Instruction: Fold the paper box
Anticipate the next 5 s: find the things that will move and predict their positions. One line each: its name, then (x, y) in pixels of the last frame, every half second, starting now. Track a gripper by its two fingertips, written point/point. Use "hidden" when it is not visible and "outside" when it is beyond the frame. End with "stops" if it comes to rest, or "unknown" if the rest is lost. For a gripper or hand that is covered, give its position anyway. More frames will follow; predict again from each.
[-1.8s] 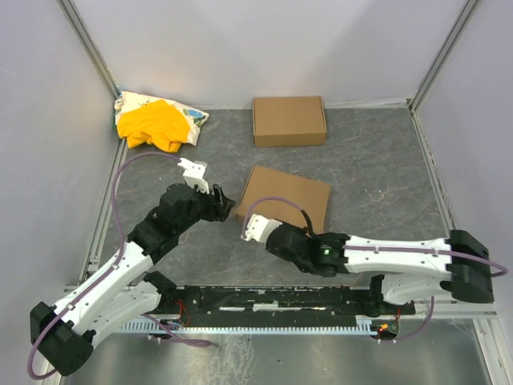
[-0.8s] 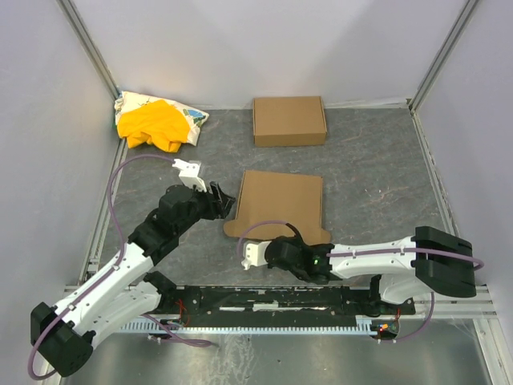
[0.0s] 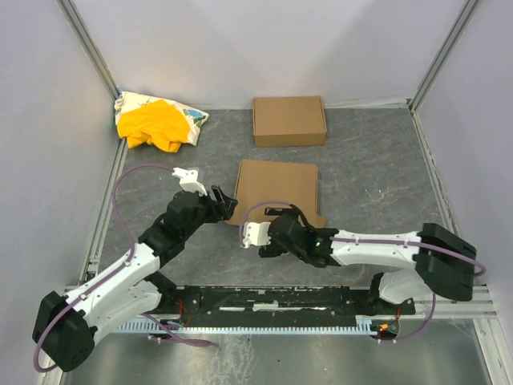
robot's left gripper: (216, 201)/(236, 200) (218, 206)/(239, 204) (226, 203)/(247, 203) (229, 205)/(251, 205) (226, 213)/(248, 214) (229, 216)/(251, 218) (230, 219)/(251, 221) (233, 214)/(254, 216) (230, 217)/(251, 220) stops
robot's right gripper: (276, 237)/(281, 210) (296, 206)/(324, 194) (301, 216)/(328, 215) (301, 226)/(328, 226) (299, 228)/(325, 227) (295, 231)/(319, 228) (291, 230)/(315, 227) (291, 230)/(314, 226) stops

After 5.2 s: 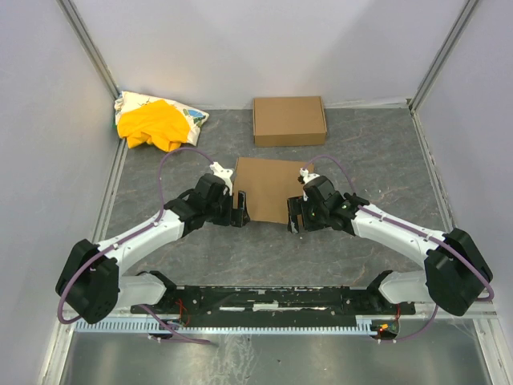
brown cardboard box: (273, 191) (273, 191) (273, 192) (273, 192) (272, 192) (272, 192) (276, 190) (280, 186) (281, 185) stops
robot's left gripper: (227, 216)/(249, 220) (228, 218)/(249, 221) (227, 222)/(248, 225) (225, 220)/(246, 223) (233, 206)/(246, 207) (239, 220)/(246, 220) (239, 223)/(248, 224) (244, 212)/(253, 212) (244, 207)/(253, 207) stops
robot's right gripper: (288, 228)/(310, 224) (288, 230)/(310, 226) (288, 231)/(310, 227) (292, 230)/(315, 226) (300, 203)/(300, 203) (283, 174)/(283, 174) (283, 183)/(283, 183) (284, 191)/(284, 191) (308, 159)/(308, 159) (320, 152)/(320, 152) (316, 149)/(316, 149)

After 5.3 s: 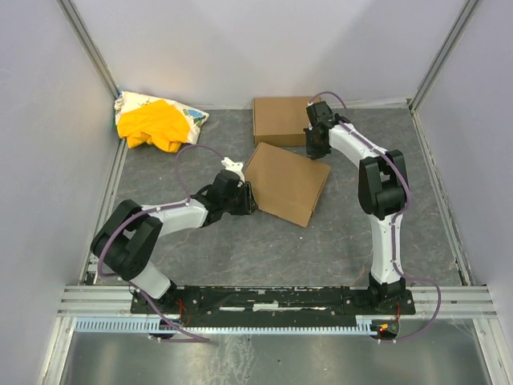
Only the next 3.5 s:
brown cardboard box: (285, 184) (287, 185) (284, 188) (275, 196) (274, 196) (272, 196) (273, 190) (273, 191)
robot's left gripper: (248, 207)/(258, 207) (254, 203)/(262, 203) (254, 207)/(262, 208) (267, 209)/(276, 211) (264, 240)/(273, 244) (278, 237)/(286, 240) (290, 223)/(305, 228) (255, 197)/(279, 207)
robot's right gripper: (313, 157)/(313, 157) (302, 161)/(302, 161) (297, 164)/(297, 164) (294, 175)/(294, 175) (294, 177)/(294, 177) (293, 179)/(293, 179) (289, 161)/(292, 161) (304, 159)/(318, 159)

